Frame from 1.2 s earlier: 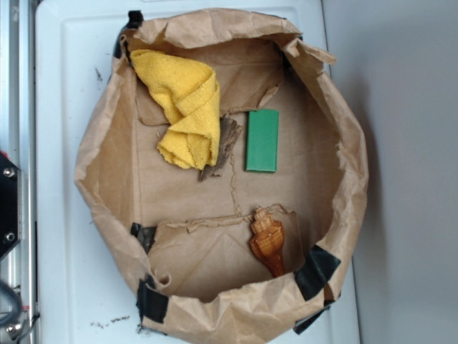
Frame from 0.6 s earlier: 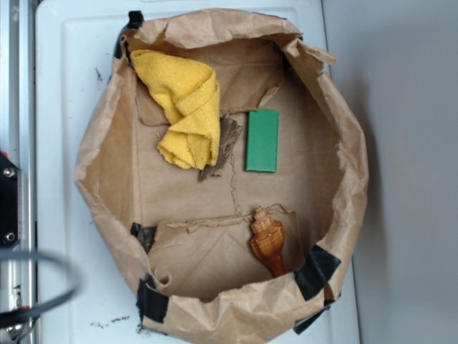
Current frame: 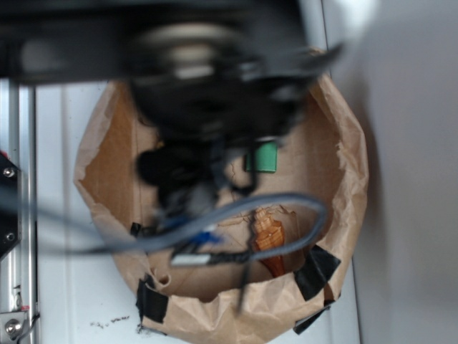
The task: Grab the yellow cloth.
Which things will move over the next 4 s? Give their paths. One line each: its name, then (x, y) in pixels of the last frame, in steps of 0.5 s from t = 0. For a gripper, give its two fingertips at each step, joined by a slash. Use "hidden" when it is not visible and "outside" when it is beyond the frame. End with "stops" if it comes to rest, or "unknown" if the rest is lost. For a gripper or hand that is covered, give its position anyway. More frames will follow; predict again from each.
yellow cloth: (185, 105) (185, 105) (185, 105) (185, 105) (185, 105) (186, 105) (187, 112) (187, 128) (202, 144)
gripper: (151, 153)/(222, 153) (189, 136)/(254, 136) (187, 133)/(248, 136) (186, 130)/(242, 136) (185, 124)/(227, 129) (183, 117)/(211, 121) (182, 114)/(200, 117) (181, 116)/(197, 119) (192, 122)/(205, 124)

